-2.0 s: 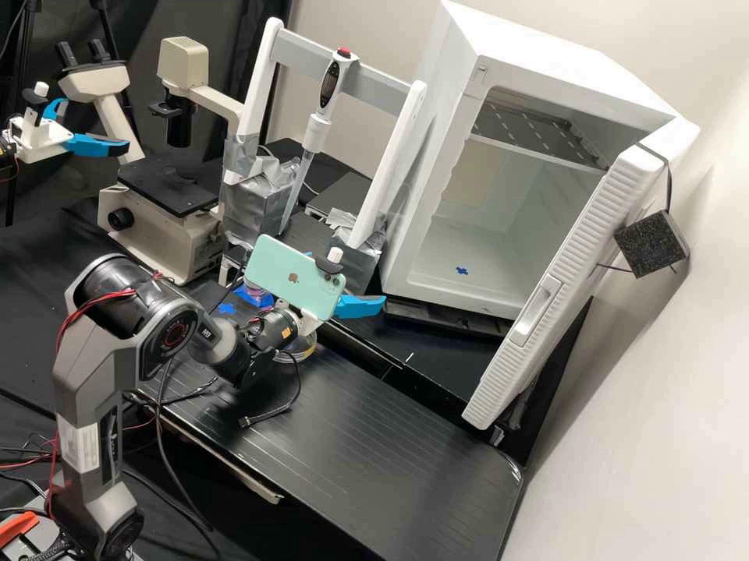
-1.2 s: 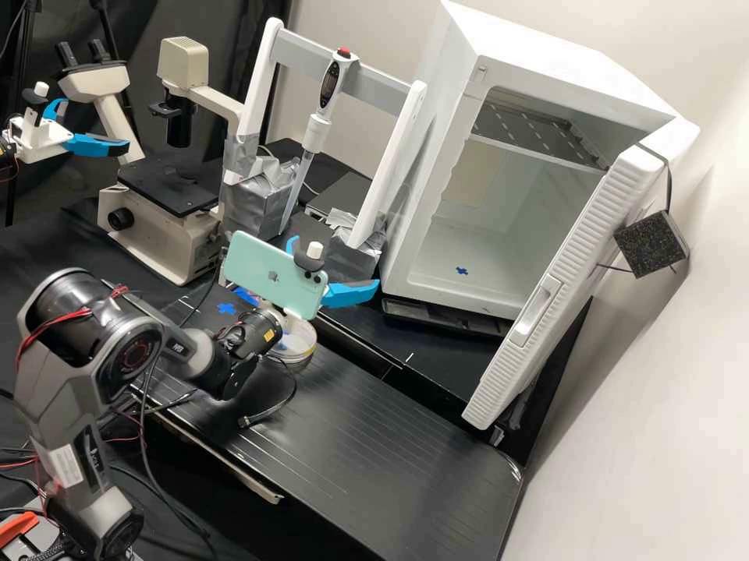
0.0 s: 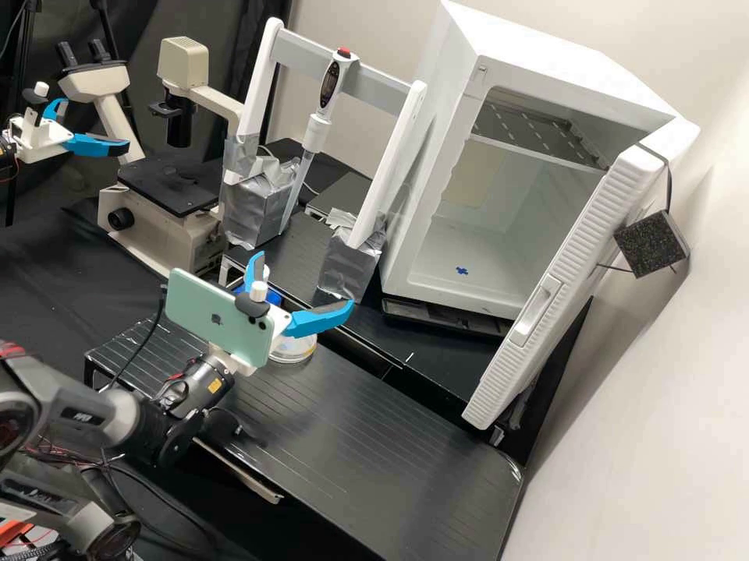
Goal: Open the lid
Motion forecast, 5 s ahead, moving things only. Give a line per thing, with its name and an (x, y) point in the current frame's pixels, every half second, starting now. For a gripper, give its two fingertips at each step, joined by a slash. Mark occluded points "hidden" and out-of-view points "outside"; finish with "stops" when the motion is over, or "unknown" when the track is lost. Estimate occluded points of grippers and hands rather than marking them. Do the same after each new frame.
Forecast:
right gripper: (262, 251)/(353, 302) (258, 284)/(348, 328) (253, 299)/(342, 344) (244, 300)/(333, 340) (248, 302)/(336, 344) (257, 303)/(336, 342) (261, 302)/(335, 339) (261, 303)/(341, 348) (260, 304)/(344, 352) (262, 306)/(346, 354) (269, 306)/(342, 349)

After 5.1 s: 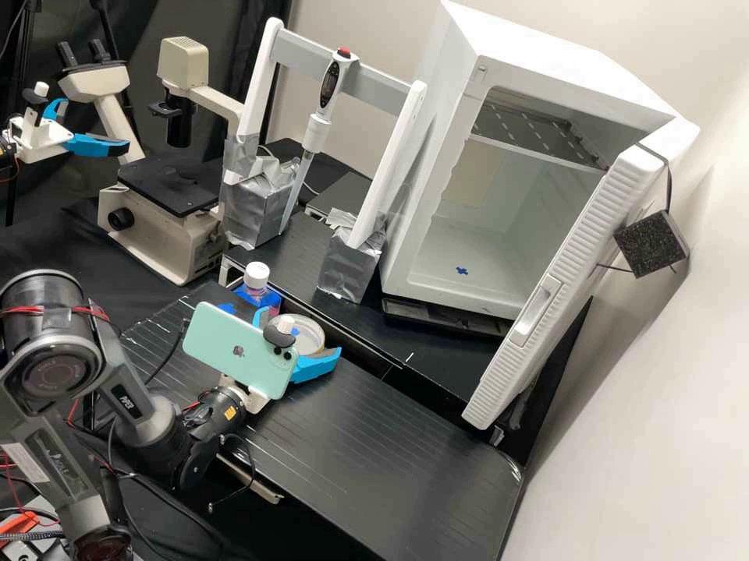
clear petri dish lid: (295, 338) (293, 335) (291, 332) (291, 328) (329, 351) (341, 364) (353, 378) (359, 385) (357, 383) (354, 387) (352, 389)
right gripper: (270, 306)/(341, 348) (267, 304)/(335, 342) (265, 302)/(330, 336) (266, 298)/(331, 334) (309, 316)/(366, 366) (323, 328)/(378, 381) (338, 341)/(390, 396) (345, 348)/(395, 405) (342, 347)/(392, 402) (338, 346)/(395, 408) (336, 337)/(402, 411)

